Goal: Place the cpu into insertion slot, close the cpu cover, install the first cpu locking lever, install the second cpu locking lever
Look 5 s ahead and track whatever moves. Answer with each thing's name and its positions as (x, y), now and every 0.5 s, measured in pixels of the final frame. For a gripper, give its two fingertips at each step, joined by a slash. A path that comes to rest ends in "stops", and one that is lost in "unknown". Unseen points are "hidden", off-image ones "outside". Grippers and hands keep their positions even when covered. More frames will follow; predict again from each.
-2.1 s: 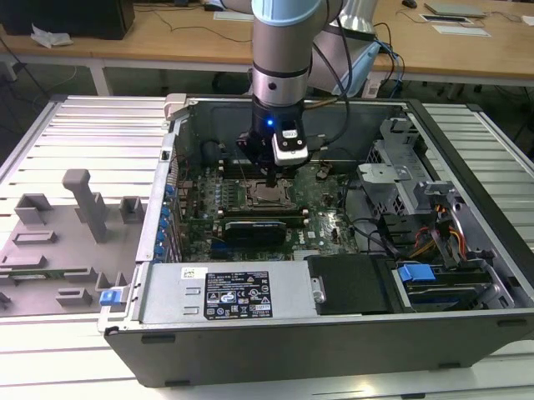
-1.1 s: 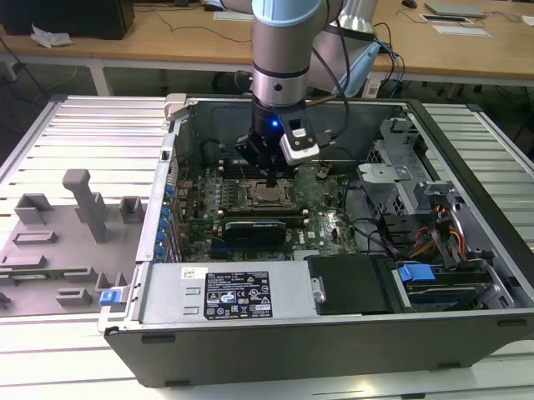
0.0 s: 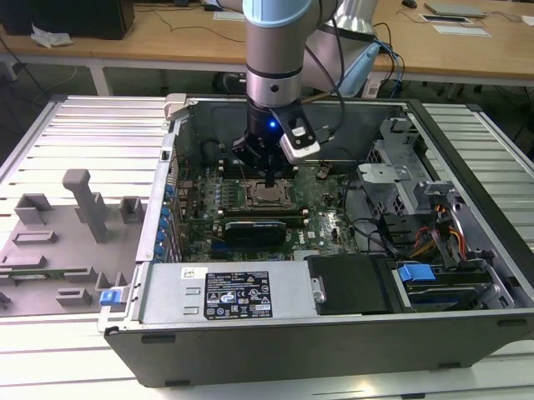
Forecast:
gripper: (270, 184)/(270, 184) (270, 180)/(270, 180) (271, 177)/(270, 177) (271, 176)/(270, 176) (271, 176)/(270, 176) (271, 175)/(270, 175) (270, 175)/(270, 175) (265, 174)/(264, 174) (260, 174)/(260, 174) (252, 174)/(252, 174) (246, 174)/(246, 174)

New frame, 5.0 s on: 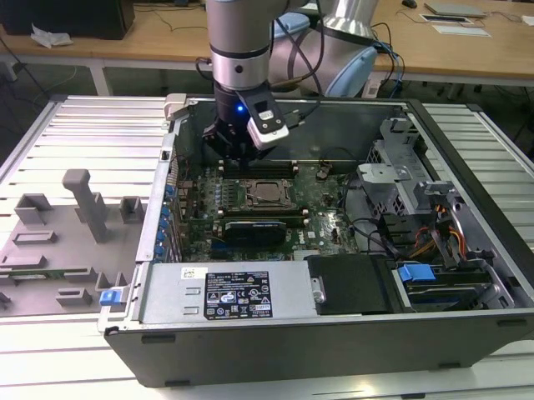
metal CPU locking lever: (242, 170) (242, 170) (242, 170) (242, 170) (242, 170) (242, 170) (242, 170) (243, 170) (255, 172) (263, 173) (263, 173)
gripper: (246, 174)/(246, 174) (239, 174)/(239, 174) (235, 174)/(235, 174) (233, 170)/(233, 170) (232, 165)/(232, 165) (231, 162)/(230, 162) (230, 159)/(230, 159) (233, 159)/(232, 159) (242, 159)/(242, 159) (250, 159)/(249, 159) (251, 159)/(251, 159)

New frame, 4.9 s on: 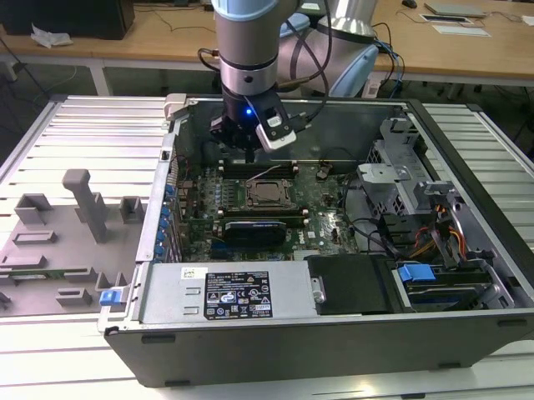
gripper: (250, 159)/(250, 159) (256, 159)/(256, 159) (263, 159)/(263, 159) (265, 161)/(265, 161) (265, 162)/(264, 162) (265, 163)/(264, 163) (265, 164)/(264, 164) (265, 164)/(264, 164) (267, 166)/(266, 166) stops

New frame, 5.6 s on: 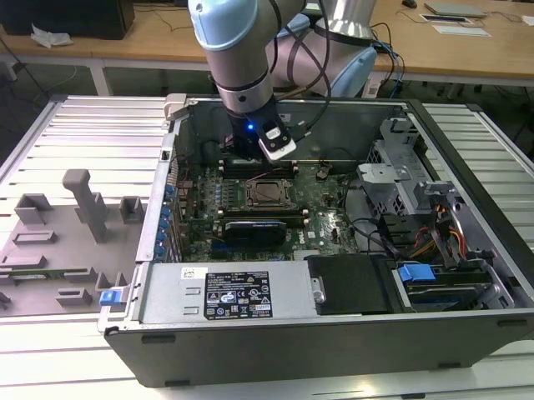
gripper: (269, 168)/(268, 169) (270, 170)/(269, 170) (270, 170)/(270, 170) (271, 172)/(271, 172) (272, 174)/(272, 174) (274, 176)/(273, 176) stops

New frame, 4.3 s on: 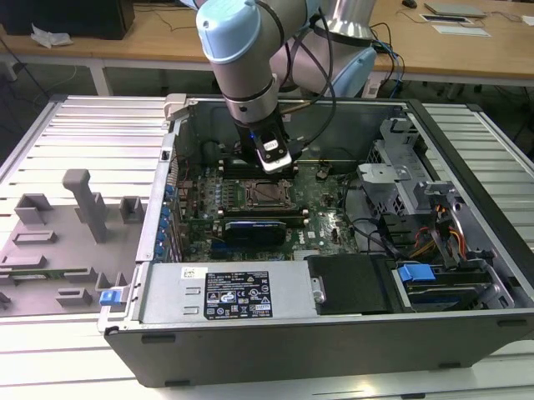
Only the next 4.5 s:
gripper: (276, 178)/(276, 178) (276, 176)/(276, 176) (277, 172)/(277, 172) (278, 165)/(278, 165) (277, 164)/(277, 164) (271, 165)/(270, 165) (266, 167)/(265, 167) (266, 171)/(265, 171) stops

